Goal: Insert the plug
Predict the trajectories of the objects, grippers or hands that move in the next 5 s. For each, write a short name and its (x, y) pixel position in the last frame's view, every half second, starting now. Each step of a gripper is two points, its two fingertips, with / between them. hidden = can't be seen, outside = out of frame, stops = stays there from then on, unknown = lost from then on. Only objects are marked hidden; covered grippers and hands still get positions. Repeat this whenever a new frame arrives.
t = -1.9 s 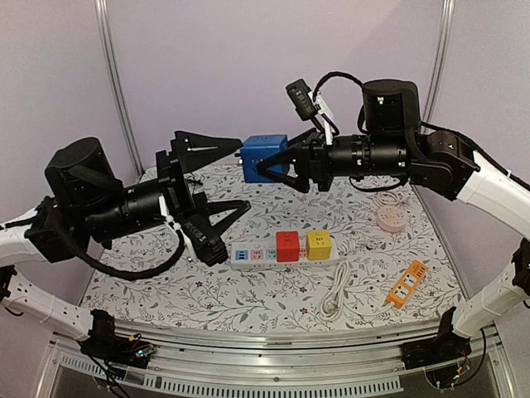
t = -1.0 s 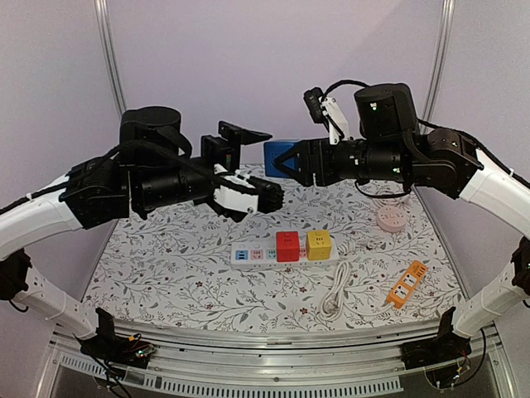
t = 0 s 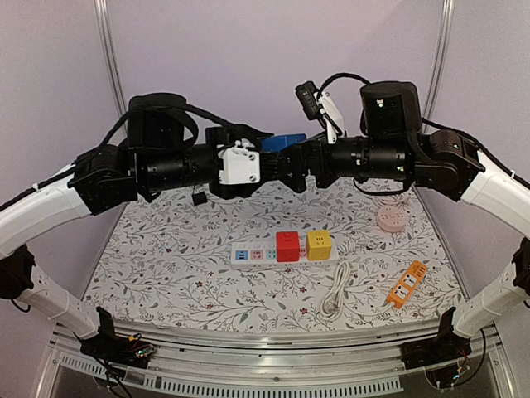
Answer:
blue cube socket: (284, 155) (274, 163) (265, 172) (257, 179) (251, 181) (242, 198) (248, 235) (258, 240) (256, 245) stops
robot's left gripper: (269, 135)/(271, 171) (245, 151)/(248, 190) (247, 159)/(248, 199) (247, 165)/(248, 203) (235, 160)/(241, 220) (179, 174)/(198, 217) (141, 210)/(169, 228) (126, 211)/(154, 220) stops
robot's right gripper: (262, 165)/(293, 151) (309, 203)/(308, 140) (264, 197)/(266, 143) (263, 196)/(262, 162) (259, 197)/(262, 167) (239, 214)/(243, 192) (251, 240)/(253, 222) (260, 250)/(262, 233) (259, 251)/(261, 235) (259, 256)/(261, 240) (260, 256)/(262, 238)

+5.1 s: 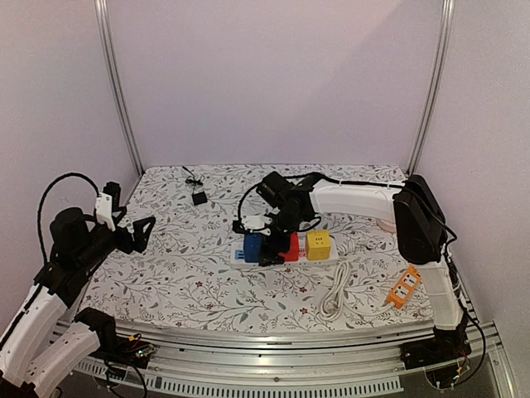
blue cube socket: (255, 247) (255, 247) (255, 247) (256, 242) (269, 209) (311, 173) stops
red cube socket: (287, 246) (287, 246) (287, 246) (287, 242) (294, 217) (327, 185) stops
yellow cube socket: (319, 245) (319, 245) (319, 245) (318, 242) (322, 223) (346, 196) stops
white power strip: (284, 255) (284, 255) (284, 255) (285, 250) (295, 224) (330, 193) stops
robot's left gripper: (126, 209)/(154, 219) (125, 207)/(153, 219) (123, 206)/(151, 218) (123, 205)/(151, 218) (125, 206)/(152, 219) (125, 207)/(152, 219) (125, 207)/(152, 219) (125, 207)/(152, 219) (128, 208)/(154, 221) (174, 159)/(193, 178) (194, 180)/(207, 199)
robot's right gripper: (262, 263)/(266, 237) (261, 237)/(267, 208) (292, 249)/(292, 220) (288, 251)/(288, 234) (292, 221)/(299, 207) (320, 195)/(338, 179) (355, 157)/(379, 154) (384, 196)/(409, 198) (378, 204)/(402, 203) (380, 209)/(403, 206) (388, 198)/(412, 195)

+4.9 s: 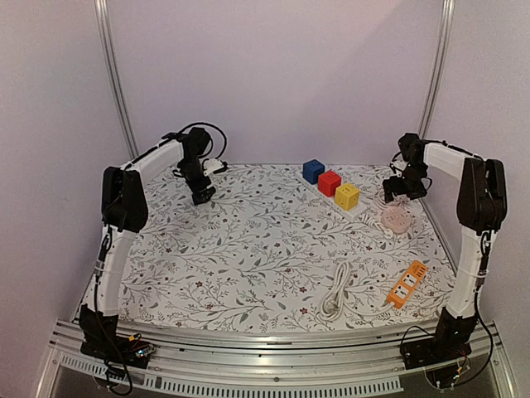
orange power strip: (407, 284) (407, 284) (407, 284) (407, 284) (407, 284) (407, 284) (404, 285) (361, 256) (290, 253) (256, 273) (255, 274)
black plug adapter: (200, 198) (200, 198) (202, 198) (204, 198) (204, 198) (204, 199) (185, 171) (164, 163) (150, 175) (152, 184) (172, 188)
robot's left gripper: (193, 181)/(206, 201) (191, 198)/(200, 209) (192, 210)/(195, 213) (191, 212)/(195, 216) (197, 186)/(206, 196) (203, 198)/(208, 203) (189, 175)/(195, 180) (163, 165)/(169, 170) (143, 173)/(150, 178) (149, 182)/(155, 187) (167, 179)/(170, 184)
robot's right gripper: (386, 201)/(410, 198) (403, 198)/(429, 197) (411, 246)/(441, 250) (400, 265)/(429, 274) (396, 268)/(426, 277) (398, 269)/(427, 277) (394, 276)/(416, 283) (364, 246)/(377, 245) (265, 251)/(262, 236) (256, 287)/(242, 266) (233, 244)/(237, 209)

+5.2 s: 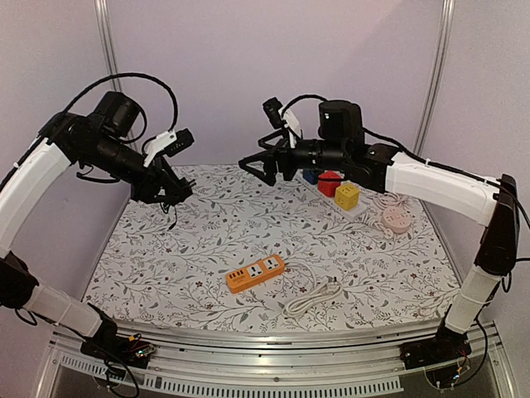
black plug adapter: (183, 191) (195, 189) (201, 196) (197, 204) (196, 206) (214, 189) (210, 174) (212, 175) (222, 185) (231, 249) (245, 266)
robot's left gripper: (181, 188)/(183, 197) (199, 186)/(199, 194) (202, 196)/(202, 203) (203, 201)/(203, 209) (204, 203)/(204, 215) (169, 163)/(168, 205) (199, 163)/(199, 200) (209, 173)/(208, 181) (214, 183)/(216, 191) (228, 246)/(230, 252) (244, 261)/(247, 267)
robot's right gripper: (238, 167)/(256, 147) (227, 242)/(227, 189) (210, 213)/(202, 176) (207, 209)/(200, 191) (204, 207)/(202, 199) (220, 194)/(222, 184) (217, 182)/(220, 172) (217, 184)/(220, 174) (227, 209)/(241, 171) (294, 209)/(319, 182) (307, 216)/(332, 189)

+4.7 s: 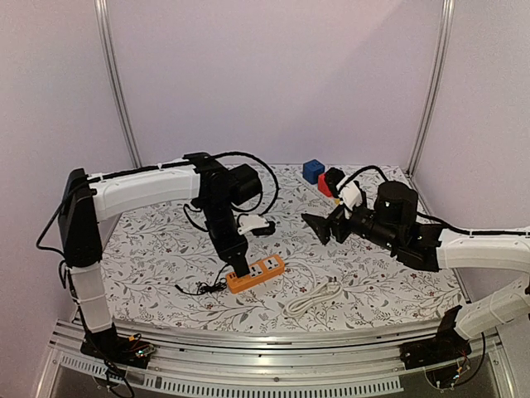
black plug adapter: (240, 267) (250, 265) (257, 264) (253, 266) (246, 269) stops
pink round power socket: hidden hidden hidden hidden hidden hidden (396, 220) (396, 220) (396, 220) (397, 225) (405, 256)
robot's left gripper: (235, 261)/(238, 267) (247, 261)/(250, 267) (252, 259)/(255, 264) (247, 261)/(251, 267) (240, 266)/(243, 272) (240, 269)/(243, 276) (235, 268)/(244, 290) (241, 247)/(250, 275) (213, 220)/(224, 245) (208, 220)/(220, 244) (206, 212)/(217, 238)
robot's right gripper: (304, 214)/(329, 188) (307, 218)/(333, 191) (312, 221)/(337, 194) (314, 219)/(339, 192) (316, 217)/(342, 189) (320, 217)/(346, 190) (337, 204)/(367, 184) (394, 167)/(426, 166) (383, 177)/(405, 177) (376, 199)/(383, 198) (388, 241)/(391, 240)

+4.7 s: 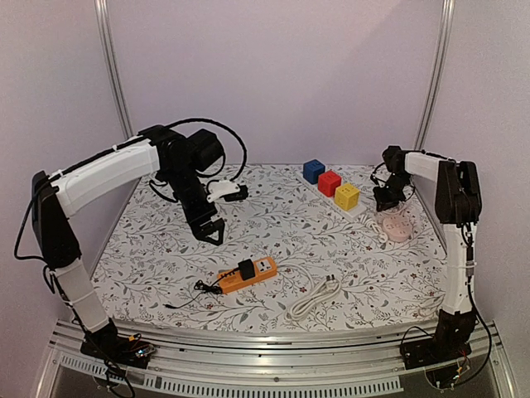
pink round power socket: (397, 228) (413, 281) (416, 293) (415, 292) (407, 290) (382, 281) (362, 266) (336, 250) (325, 248) (323, 256) (320, 265)
robot's left gripper: (208, 219)/(219, 244) (205, 210)/(216, 237) (204, 208)/(215, 234) (203, 206)/(215, 233) (203, 206)/(215, 233) (204, 204)/(215, 230) (238, 168)/(249, 194) (287, 197)/(296, 221) (284, 195)/(293, 217) (292, 212)/(292, 213) (287, 222)/(287, 223)
robot's right gripper: (379, 211)/(382, 210) (382, 267)/(387, 264) (375, 240)/(392, 230) (397, 255)/(410, 259) (390, 262)/(394, 264) (381, 244)/(383, 245) (352, 228)/(353, 227) (320, 215)/(322, 214) (312, 212)/(313, 210) (311, 213)/(313, 211) (324, 226)/(338, 184)

